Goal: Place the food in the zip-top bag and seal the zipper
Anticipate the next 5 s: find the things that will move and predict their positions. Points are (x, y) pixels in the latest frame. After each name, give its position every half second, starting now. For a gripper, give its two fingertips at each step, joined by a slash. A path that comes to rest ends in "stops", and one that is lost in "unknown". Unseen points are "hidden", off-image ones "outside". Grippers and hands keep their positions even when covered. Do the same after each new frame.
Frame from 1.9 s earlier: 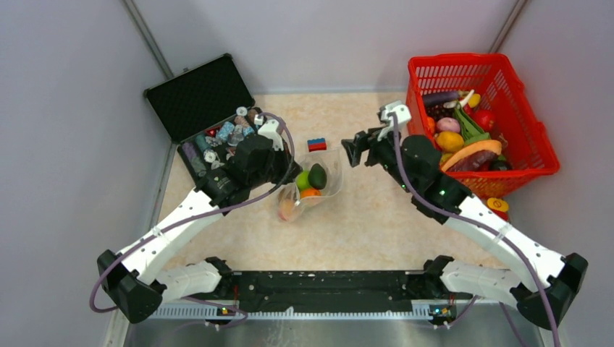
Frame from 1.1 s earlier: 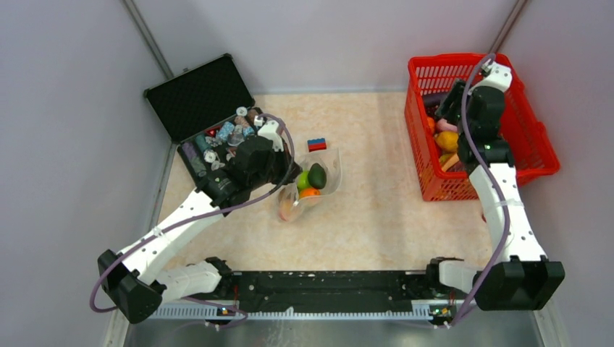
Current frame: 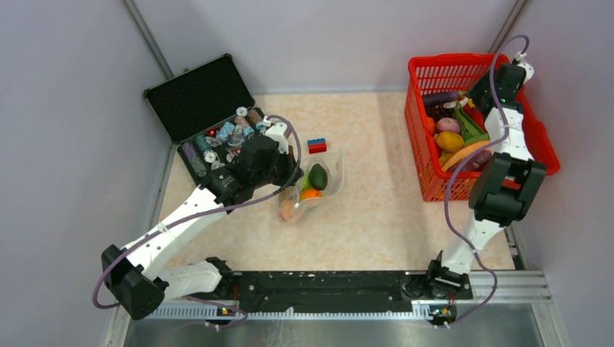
white garlic bulb: (456, 103) (456, 103) (456, 103) (456, 96) (447, 107) (435, 116) (410, 138) (391, 156) (348, 172) (327, 181) hidden
robot's right gripper: (470, 93)/(482, 102) (467, 91)/(475, 97) (465, 94)/(469, 97) (465, 90)/(466, 90) (464, 97)/(464, 97) (455, 91)/(455, 91) (413, 112)/(413, 111) (395, 128)/(396, 128) (350, 143)/(350, 143) (341, 155)/(341, 155) (311, 162)/(330, 162)

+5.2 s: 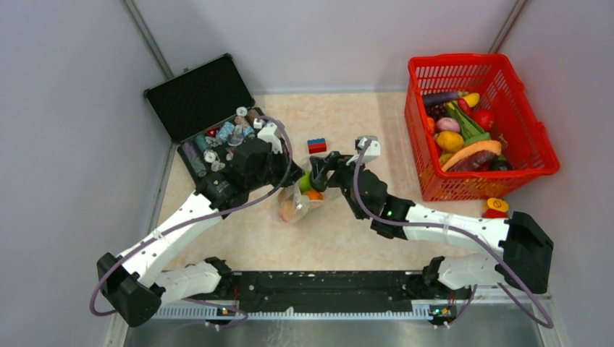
long purple eggplant: (442, 98) (442, 98) (442, 98) (442, 98) (442, 98) (442, 98) (442, 98) (442, 98) (447, 90) (456, 89) (433, 105)
robot's right gripper: (312, 156)/(332, 157) (320, 147)/(340, 146) (372, 114)/(397, 115) (440, 93)/(464, 102) (443, 89)/(461, 100) (436, 92)/(447, 105) (436, 95)/(443, 108) (435, 97)/(437, 103) (444, 88)/(447, 95) (455, 87)/(461, 92) (473, 76)/(480, 80)

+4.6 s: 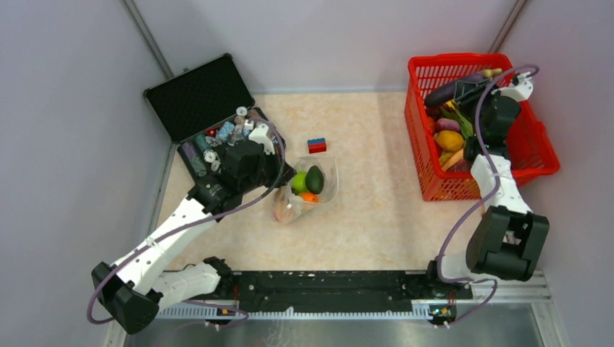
long purple eggplant: (459, 88) (423, 111) (388, 134) (354, 155) (327, 169) (310, 180) (304, 180) (310, 183) (310, 191) stops
robot's right gripper: (460, 84)/(466, 89) (463, 79)/(471, 82) (405, 116)/(411, 115) (351, 156)/(356, 154) (328, 164)/(335, 162) (309, 178)/(318, 174) (300, 181)/(307, 176) (301, 181)/(320, 172) (313, 178)/(327, 173) (332, 167)/(347, 164) (337, 176)/(347, 176)

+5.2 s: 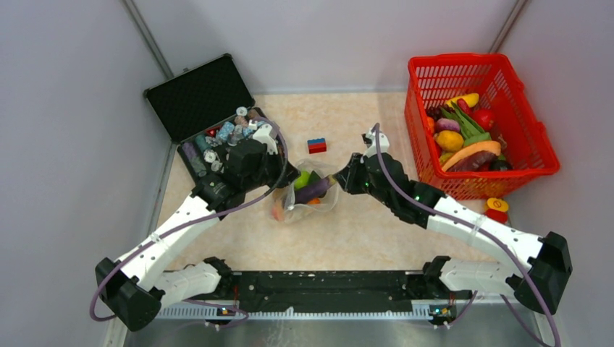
long purple eggplant: (312, 191) (296, 194) (295, 192) (296, 192) (296, 192) (298, 190) stops
robot's right gripper: (337, 174)/(340, 174) (322, 177)/(324, 177) (319, 175)/(333, 172) (339, 163)/(352, 161) (335, 180)/(336, 180) (345, 164)/(345, 164) (338, 160)/(359, 156) (408, 109)/(435, 112) (464, 97)/(488, 108) (461, 107)/(482, 118) (446, 133)/(469, 138)

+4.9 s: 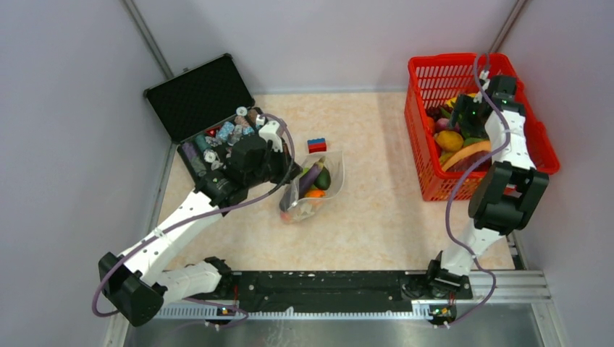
purple onion: (447, 126) (447, 125) (446, 125) (445, 123) (443, 120) (441, 118) stops
robot's right gripper: (447, 129)/(470, 135) (444, 137)/(468, 140) (440, 144)/(460, 146) (440, 142)/(455, 144) (439, 136)/(461, 140) (436, 138)/(454, 140) (434, 128)/(454, 130) (434, 133)/(455, 137) (440, 130)/(451, 134) (444, 123)/(455, 127) (435, 133)/(456, 142)

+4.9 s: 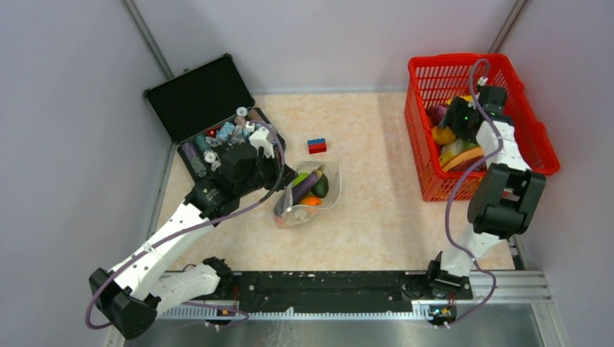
yellow mango: (443, 135) (446, 135) (454, 111) (419, 117) (364, 155) (341, 178) (332, 184) (322, 189) (317, 193) stops
robot's right gripper: (438, 127)/(459, 136) (436, 136)/(451, 142) (449, 114)/(466, 121) (408, 122)/(421, 121) (356, 166)/(363, 156) (333, 194)/(340, 183) (320, 188)/(329, 175) (317, 188)/(327, 175) (319, 179)/(335, 159) (332, 167)/(347, 157) (332, 168)/(343, 163)

